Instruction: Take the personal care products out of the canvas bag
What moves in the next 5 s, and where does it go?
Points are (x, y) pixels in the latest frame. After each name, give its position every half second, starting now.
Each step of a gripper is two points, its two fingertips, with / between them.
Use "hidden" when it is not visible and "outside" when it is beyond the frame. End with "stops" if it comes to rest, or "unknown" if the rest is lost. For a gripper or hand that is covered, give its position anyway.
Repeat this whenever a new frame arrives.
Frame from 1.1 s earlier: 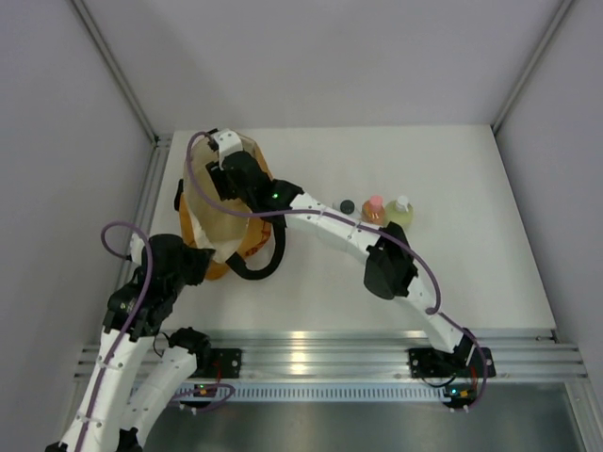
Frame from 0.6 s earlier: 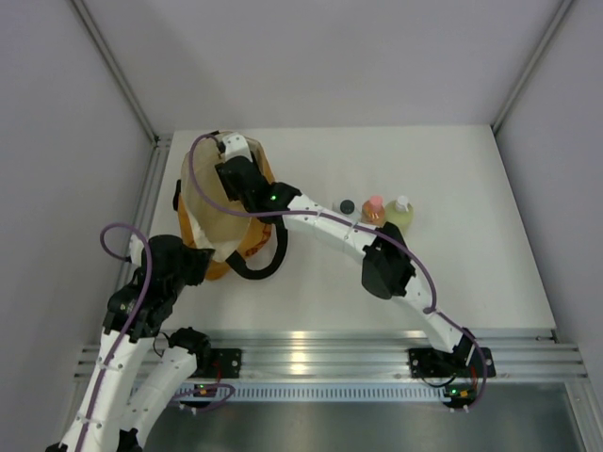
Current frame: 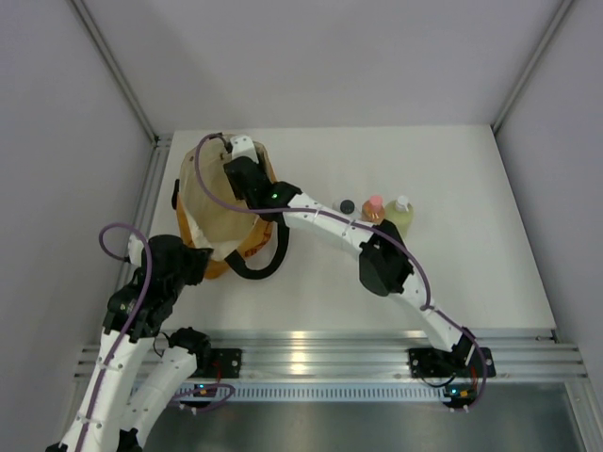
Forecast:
cream bottle: hidden hidden hidden hidden hidden (244, 193) (242, 171) (257, 157) (311, 148) (398, 162) (430, 190)
robot's left gripper: (210, 250)/(210, 250) (212, 249)/(212, 249) (211, 249)/(211, 249) (211, 249)/(211, 249) (210, 249)/(210, 249) (209, 248)/(209, 247) (200, 260)/(212, 229) (186, 244)/(203, 214) (165, 232)/(186, 204) (164, 231)/(187, 206) (170, 229)/(195, 205)
robot's right gripper: (239, 181)/(251, 177) (244, 186)/(255, 181) (244, 185)/(255, 181) (242, 186)/(252, 180) (231, 181)/(241, 174) (219, 173)/(230, 164) (219, 149)/(231, 139) (240, 124)/(253, 113) (299, 117)/(313, 108) (399, 130)/(413, 127) (444, 164)/(457, 165)

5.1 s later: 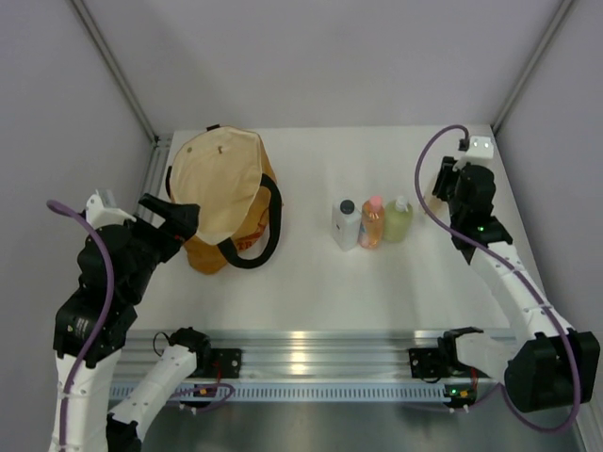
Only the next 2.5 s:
cream bottle: (436, 196) (425, 221) stops
robot's left gripper: (171, 229)/(196, 206) (173, 229)/(197, 206) (172, 222)/(200, 199) (165, 208)/(199, 188) (142, 210)/(182, 194) (122, 246)/(166, 233)
robot's right gripper: (442, 173)/(455, 174) (431, 202)/(443, 203) (425, 200)/(441, 201) (432, 166)/(470, 168) (468, 188)/(514, 192) (479, 237)/(527, 242)

